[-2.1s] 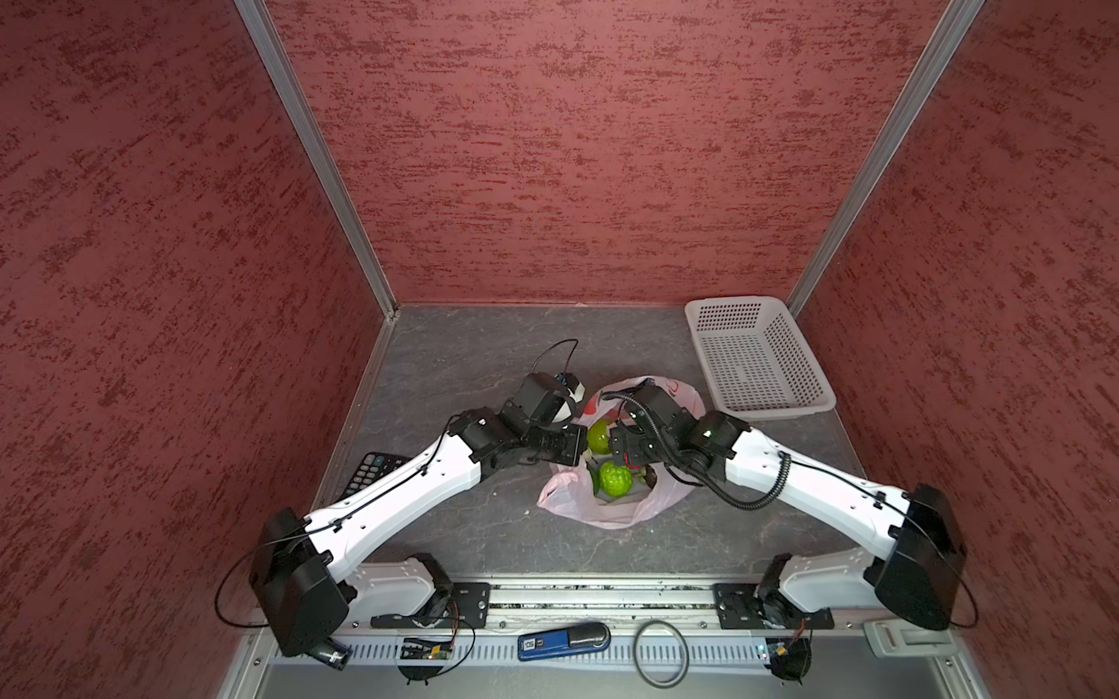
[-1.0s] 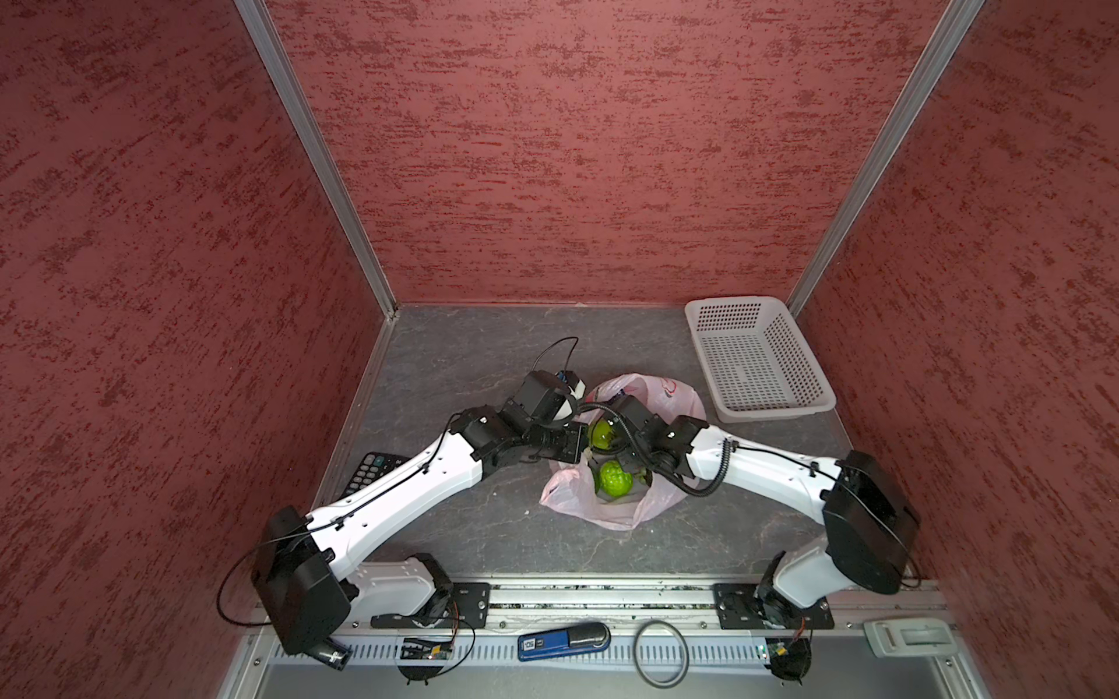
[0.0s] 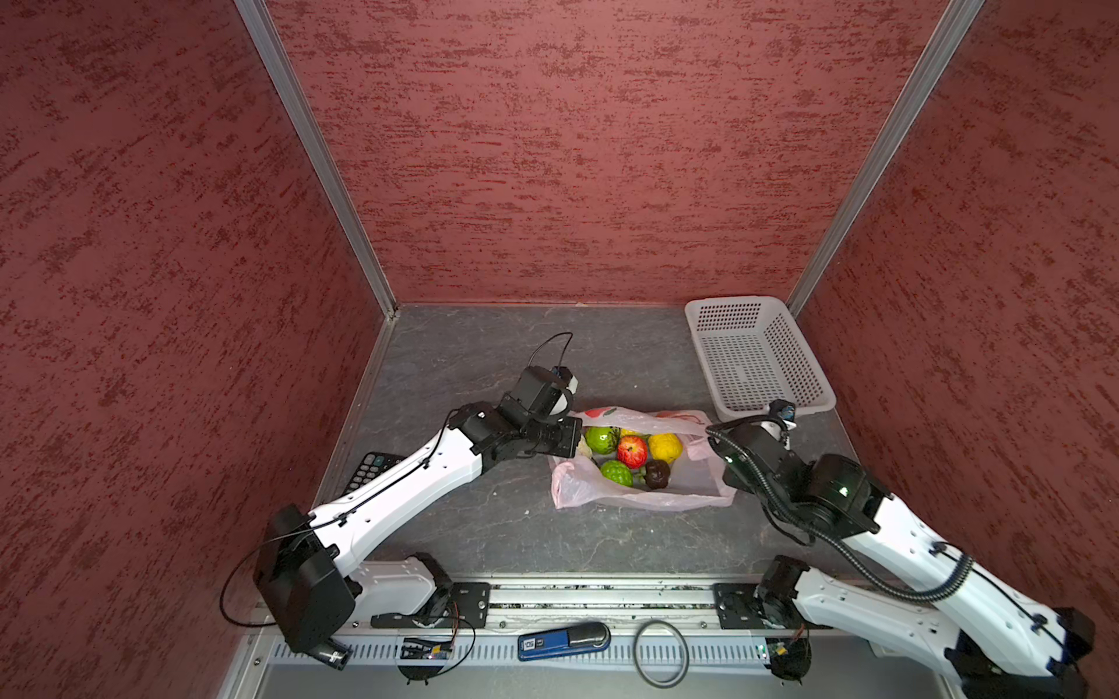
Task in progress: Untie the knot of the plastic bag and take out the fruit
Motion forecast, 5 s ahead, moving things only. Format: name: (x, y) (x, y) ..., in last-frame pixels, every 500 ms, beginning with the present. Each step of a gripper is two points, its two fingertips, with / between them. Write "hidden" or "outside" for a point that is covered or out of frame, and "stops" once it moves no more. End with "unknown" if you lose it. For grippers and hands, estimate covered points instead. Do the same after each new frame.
robot's left gripper: (579, 437)/(579, 437) (576, 434)/(577, 434) (581, 432)/(582, 432) (582, 433)/(582, 433) (582, 432)/(583, 432) (583, 432)/(583, 432) (586, 435)/(587, 435) (594, 458)/(594, 458) stops
robot's right gripper: (745, 457)/(745, 457) (785, 474)/(785, 474) (748, 452)/(781, 468) (719, 394)/(764, 412) (612, 387)/(655, 391) (597, 462)/(637, 454) (608, 502)/(648, 489) (610, 479)/(651, 478) (597, 471)/(636, 474) (596, 476)/(631, 481) (601, 479)/(630, 483)

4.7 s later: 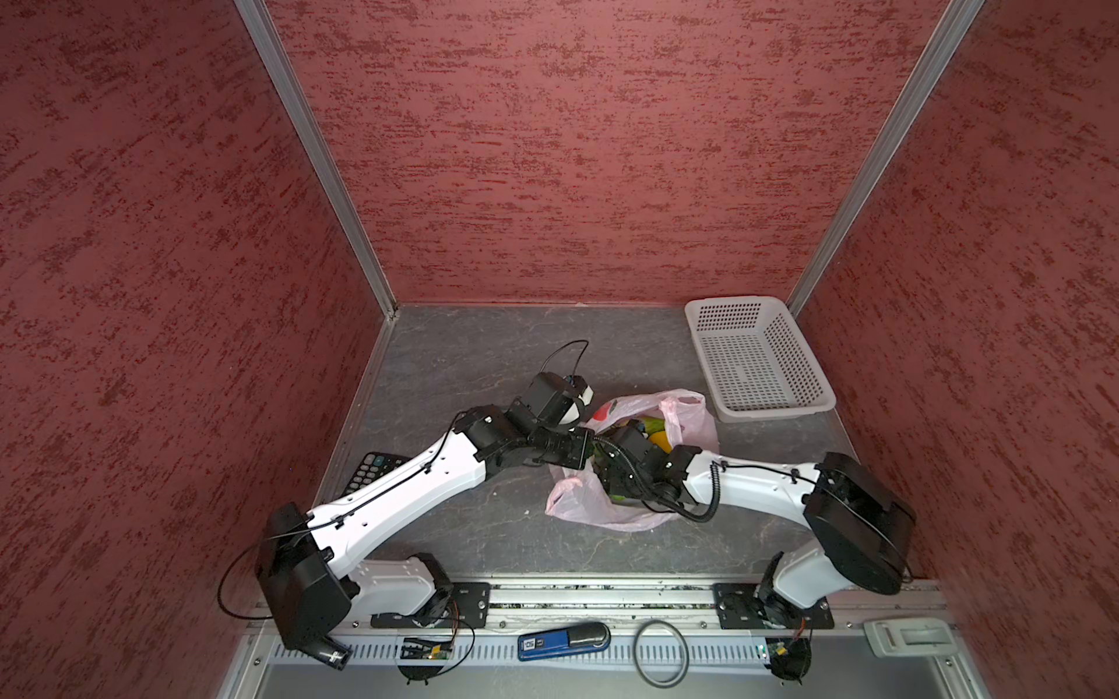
bumpy green fruit: (619, 486) (619, 479) (617, 461) (614, 438) (610, 416) (667, 393) (728, 371) (743, 373) (740, 383) (740, 381) hidden
robot's right gripper: (600, 480)/(630, 484) (602, 474)/(631, 479) (598, 459)/(627, 463) (590, 451)/(620, 452) (597, 421)/(627, 423) (676, 330)/(703, 342) (735, 344)/(761, 360) (727, 369)/(752, 382) (726, 358)/(762, 376) (729, 337)/(767, 357) (639, 356)/(680, 364)

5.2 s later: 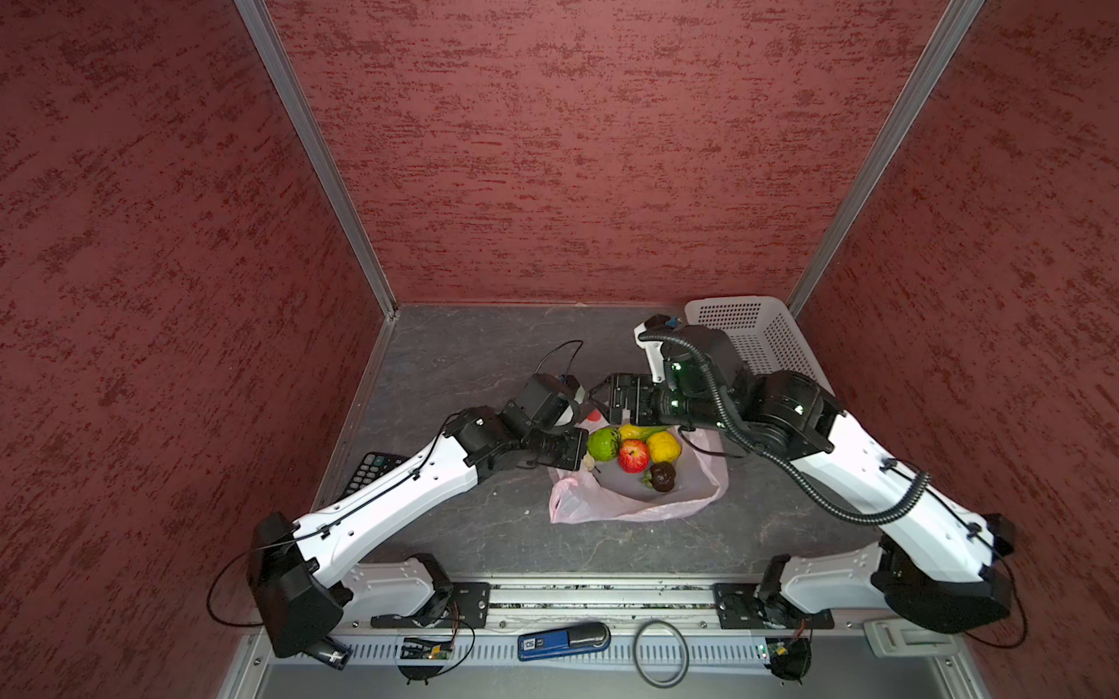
robot's left gripper: (585, 451)/(586, 451) (583, 458)/(584, 458) (586, 463)/(587, 463) (601, 473)/(602, 473) (609, 488)/(610, 488) (610, 483)/(611, 483) (612, 481)/(613, 481) (609, 486)/(610, 486) (609, 486)/(610, 486) (607, 484)/(607, 484) (601, 475)/(602, 475)
robot's right gripper: (592, 393)/(636, 395) (591, 457)/(635, 455) (614, 489)/(655, 484) (627, 489)/(666, 488) (622, 490)/(659, 494) (624, 469)/(660, 479) (620, 456)/(654, 467) (617, 453)/(646, 463) (623, 451)/(642, 458) (621, 449)/(641, 455) (601, 456)/(622, 460)

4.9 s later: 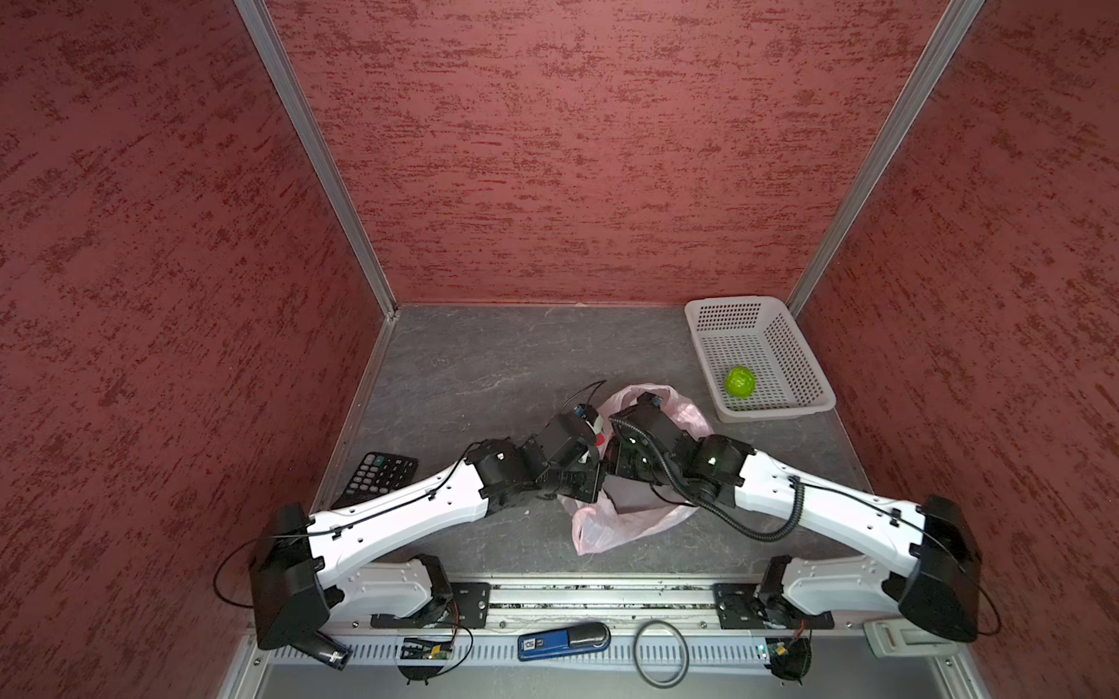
red apple: (614, 449) (624, 418) (649, 379) (722, 350) (765, 363) (774, 378) (776, 385) hidden hidden (778, 390) (778, 390)
robot's right gripper: (602, 454)/(623, 458) (607, 439)/(630, 443) (639, 375)/(662, 382) (729, 346)/(750, 357) (762, 356)/(779, 369) (762, 365)/(785, 383) (756, 342)/(782, 361) (683, 371)/(711, 381) (614, 417)/(643, 416) (618, 469)/(649, 464) (620, 490)/(650, 477)

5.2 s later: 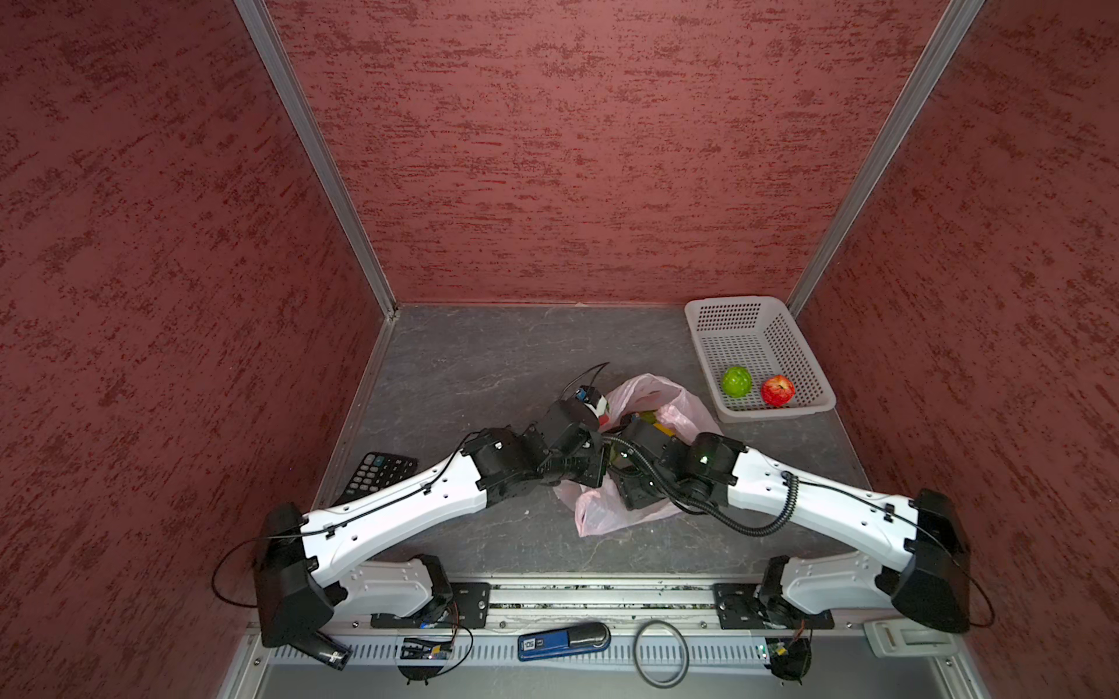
round yellow fruit: (661, 435) hidden hidden hidden hidden hidden (631, 437) (628, 431) (642, 396) (688, 357) (748, 351)
robot's left gripper: (606, 457)/(607, 457) (608, 461)/(609, 461) (619, 478)/(620, 478) (620, 477)/(621, 477) (619, 475)/(620, 476) (617, 474)/(618, 474) (614, 469)/(615, 469) stops
robot's right gripper: (620, 489)/(649, 477) (632, 460)/(662, 459) (640, 435)/(674, 443) (636, 433)/(671, 442) (633, 435)/(659, 442) (629, 426)/(653, 432) (618, 451)/(642, 453) (614, 446)/(639, 446) (619, 402)/(644, 403) (688, 340)/(712, 349) (737, 344)/(758, 358)

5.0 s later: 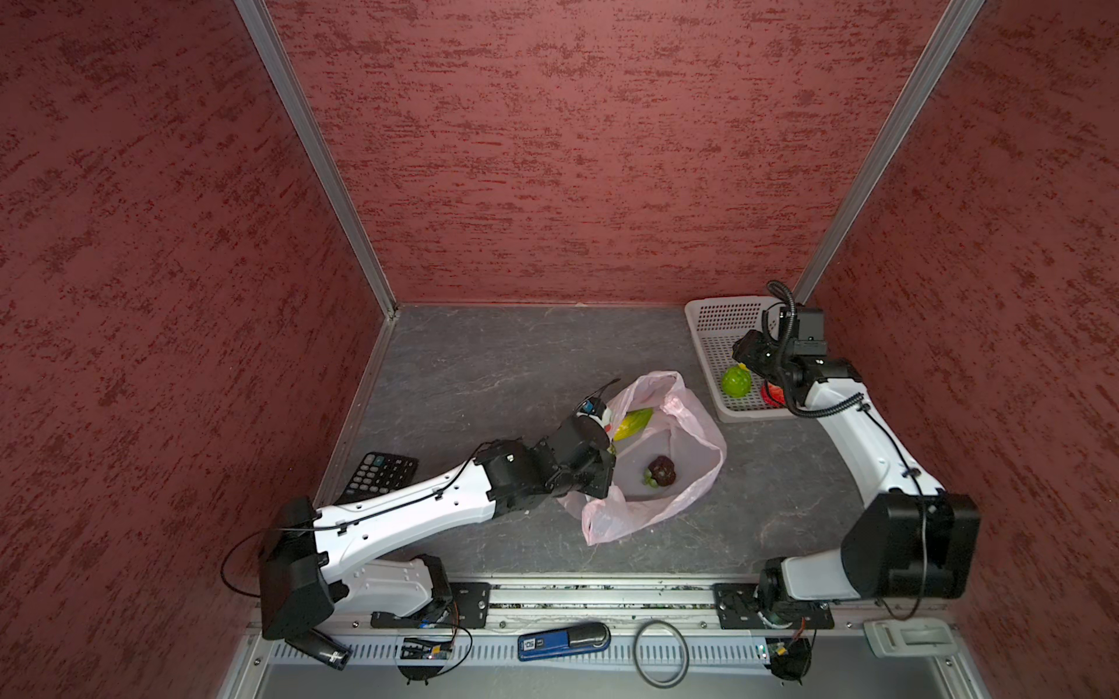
robot's left gripper: (609, 465)/(610, 465) (608, 463)/(609, 463) (608, 462)/(609, 462) (608, 462)/(609, 462) (609, 462)/(610, 462) (612, 460)/(612, 460) (612, 458)/(613, 458) (614, 455)/(615, 455) (617, 467)/(618, 468) (619, 485)/(619, 485) (623, 486)/(624, 486)
robot's right gripper: (737, 344)/(758, 358) (747, 352)/(767, 366) (744, 352)/(772, 370) (743, 340)/(773, 358) (685, 360)/(715, 371) (635, 403)/(665, 407) (626, 453)/(658, 450) (625, 477)/(657, 464) (636, 501)/(667, 491) (639, 476)/(675, 478) (639, 468)/(674, 474)

